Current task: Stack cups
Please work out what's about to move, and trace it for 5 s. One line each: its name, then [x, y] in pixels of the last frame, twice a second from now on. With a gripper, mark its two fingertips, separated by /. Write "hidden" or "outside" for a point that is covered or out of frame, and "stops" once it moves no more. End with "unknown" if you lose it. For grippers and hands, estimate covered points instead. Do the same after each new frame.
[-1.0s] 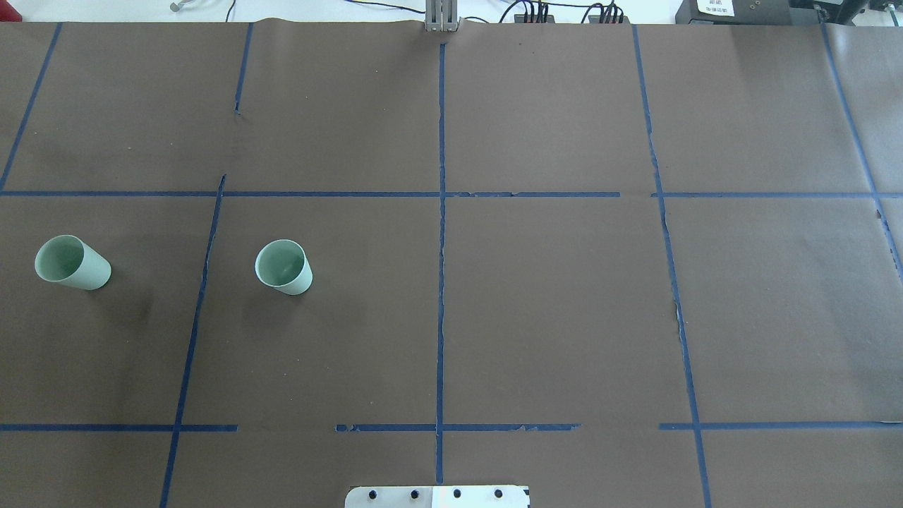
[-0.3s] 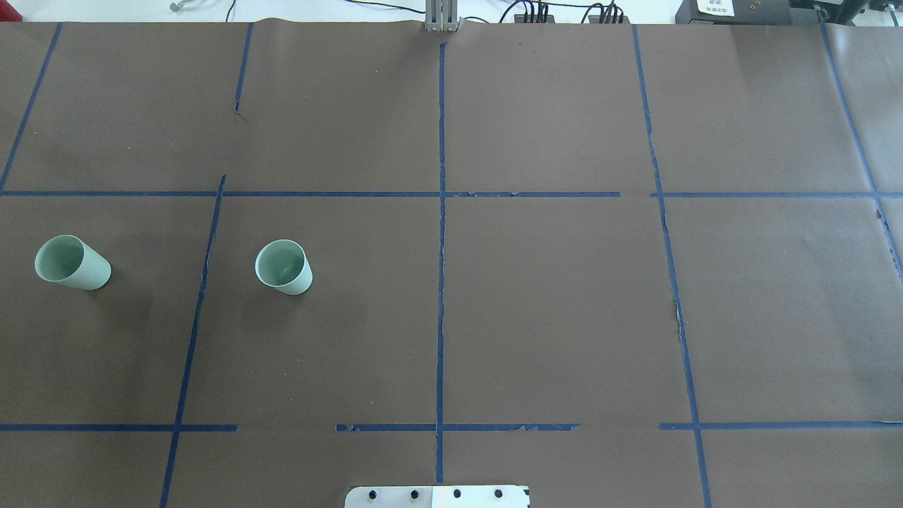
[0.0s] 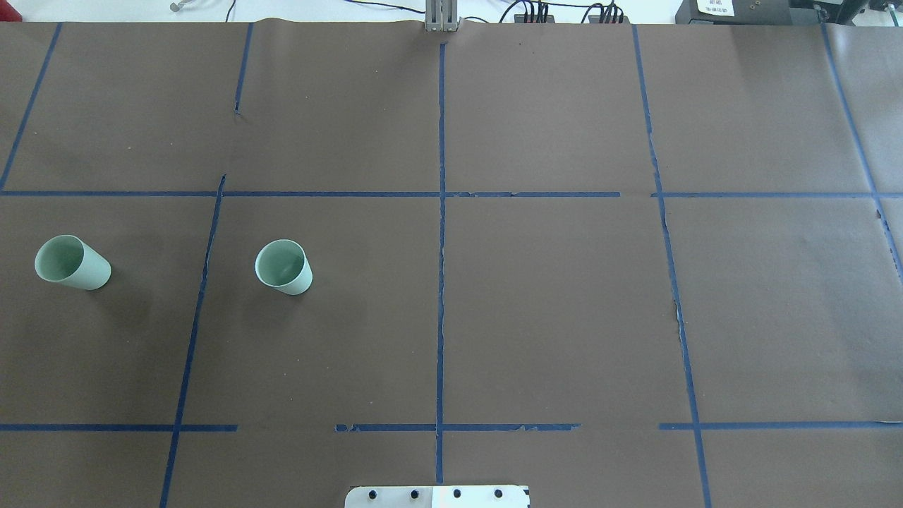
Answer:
mint green cup: [73, 262] [73, 262] [73, 262] [73, 262] [75, 261] [78, 258] [115, 249] [180, 234] [241, 221] [253, 233] [264, 244]
robot's left gripper: outside outside outside outside/[43, 251] [23, 275]/[72, 267] [54, 271]/[65, 269] [56, 252]/[58, 252] [105, 214]/[107, 214] [221, 234]/[223, 233] [243, 251]/[245, 250] [243, 255]/[245, 254]

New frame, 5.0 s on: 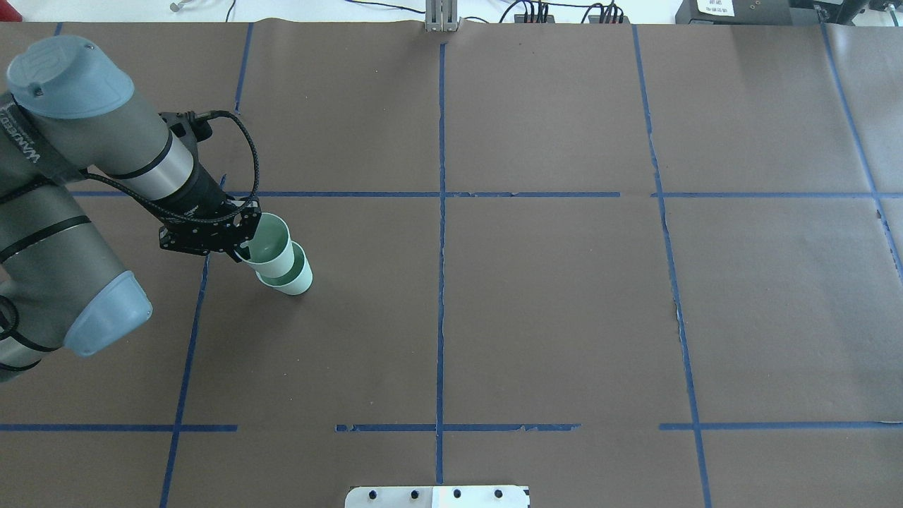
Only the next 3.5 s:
mint green cup: [265, 246] [275, 256] [281, 262] stops
robot's left gripper: [243, 255]/[246, 254] [218, 254]/[262, 240] [125, 191]/[186, 186] outside/[5, 155] outside outside stops

